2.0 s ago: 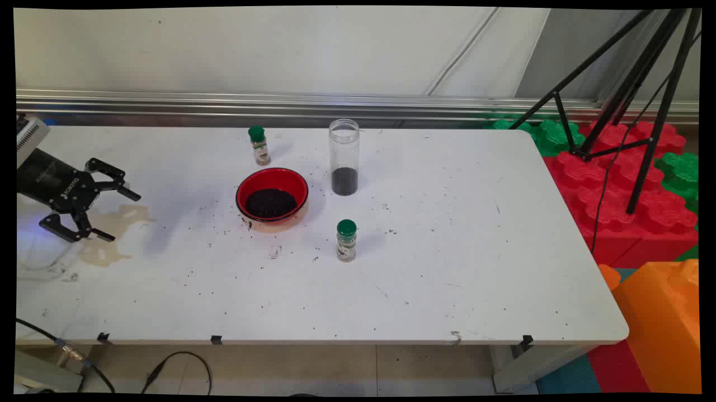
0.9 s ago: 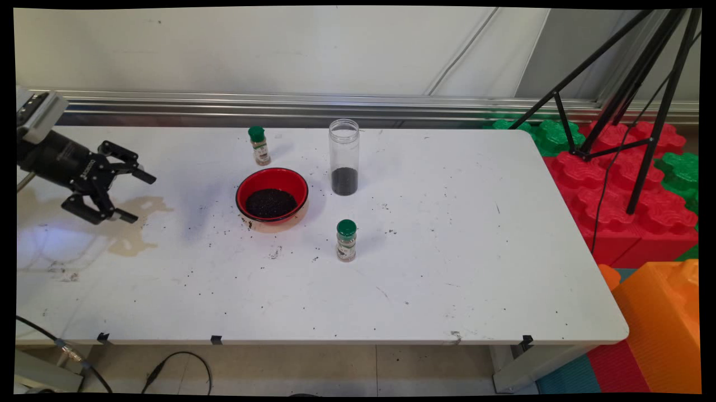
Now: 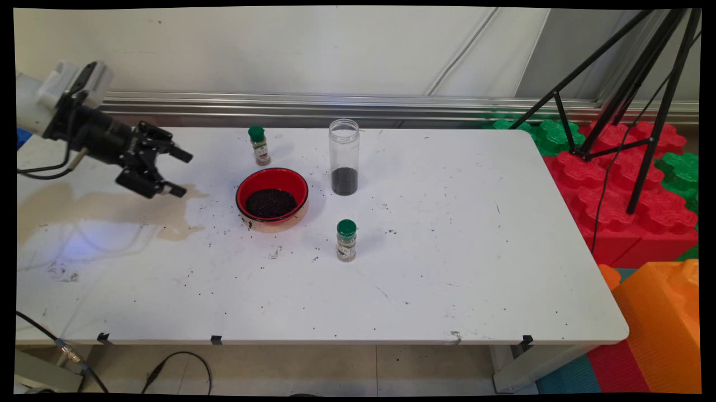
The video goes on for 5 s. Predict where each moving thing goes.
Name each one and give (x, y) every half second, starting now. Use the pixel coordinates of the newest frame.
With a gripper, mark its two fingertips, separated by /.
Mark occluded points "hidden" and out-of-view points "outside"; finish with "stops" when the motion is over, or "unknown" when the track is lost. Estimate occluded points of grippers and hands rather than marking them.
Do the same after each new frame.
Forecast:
black two-finger gripper: (191, 159)/(185, 193) (218, 149)/(217, 180) (248, 140)/(250, 171) (274, 135)/(276, 166) (294, 133)/(298, 162) (313, 133)/(319, 162) (327, 135)/(332, 163) (339, 138)/(345, 165) (348, 140)/(354, 166) (353, 143)/(359, 164) (354, 144)/(360, 163)

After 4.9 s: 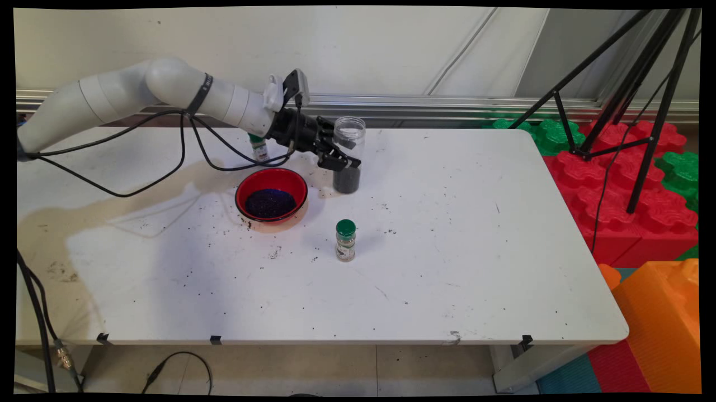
clear plastic jar: (348, 154) (345, 146) (335, 131) (319, 116) (307, 118) (295, 120) (286, 124) (283, 125) stops
black two-finger gripper: (355, 145)/(360, 164) (352, 137)/(357, 157) (340, 122)/(346, 143) (324, 105)/(330, 130) (313, 106)/(317, 133) (303, 107)/(304, 136) (296, 109)/(295, 142) (293, 109)/(291, 143) (292, 108)/(289, 140) (293, 115)/(287, 138) (295, 117)/(287, 135)

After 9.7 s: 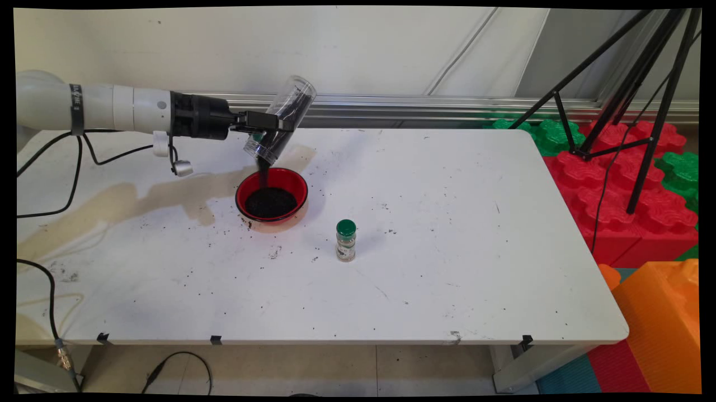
clear plastic jar: (281, 119) (281, 119) (282, 118) (283, 116) (285, 115) (286, 112) (286, 109) (286, 106) (286, 102) stops
black two-finger gripper: (293, 119)/(290, 128) (293, 119)/(291, 128) (293, 119)/(293, 127) (294, 118)/(294, 125) (294, 118)/(296, 123) (295, 116)/(297, 121) (295, 112)/(299, 118) (295, 110)/(299, 115) (295, 107)/(298, 112) (294, 104)/(298, 111) (293, 102)/(297, 111)

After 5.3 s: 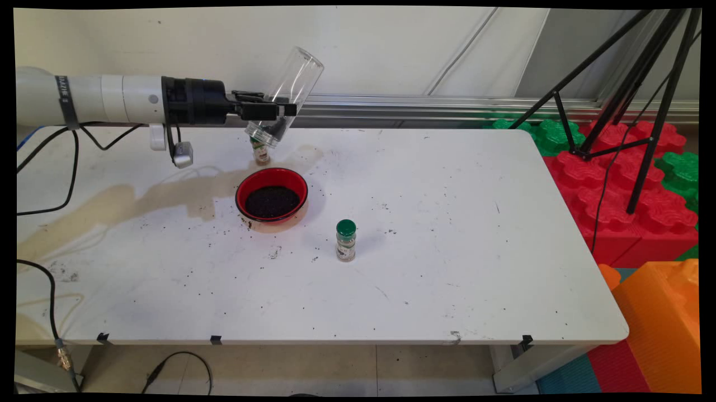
black two-finger gripper: (292, 100)/(296, 111) (291, 99)/(296, 111) (290, 99)/(295, 111) (289, 100)/(294, 111) (288, 104)/(292, 111) (287, 105)/(290, 110) (289, 103)/(283, 114) (289, 97)/(282, 116) (291, 89)/(282, 116) (293, 83)/(285, 116) (296, 82)/(292, 116)

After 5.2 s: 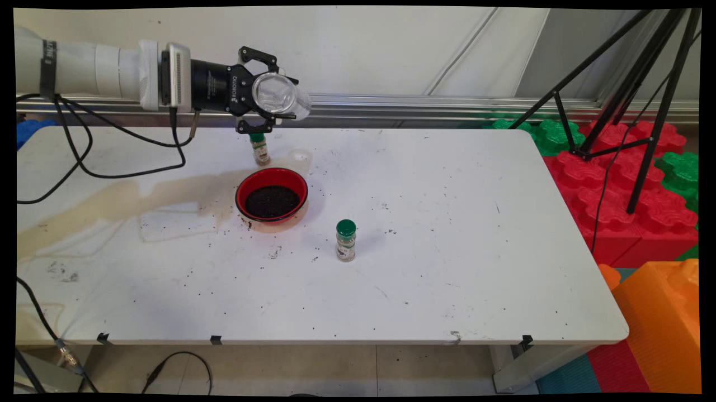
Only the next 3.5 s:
clear plastic jar: (281, 96) (293, 98) (306, 100) (324, 109) (340, 126) (347, 139) (350, 145) (354, 151)
black two-finger gripper: (298, 82)/(295, 116) (306, 85)/(308, 115) (314, 89)/(321, 114) (331, 100)/(338, 121) (346, 116)/(354, 135) (354, 128)/(361, 147) (357, 135)/(364, 153) (360, 141)/(367, 159)

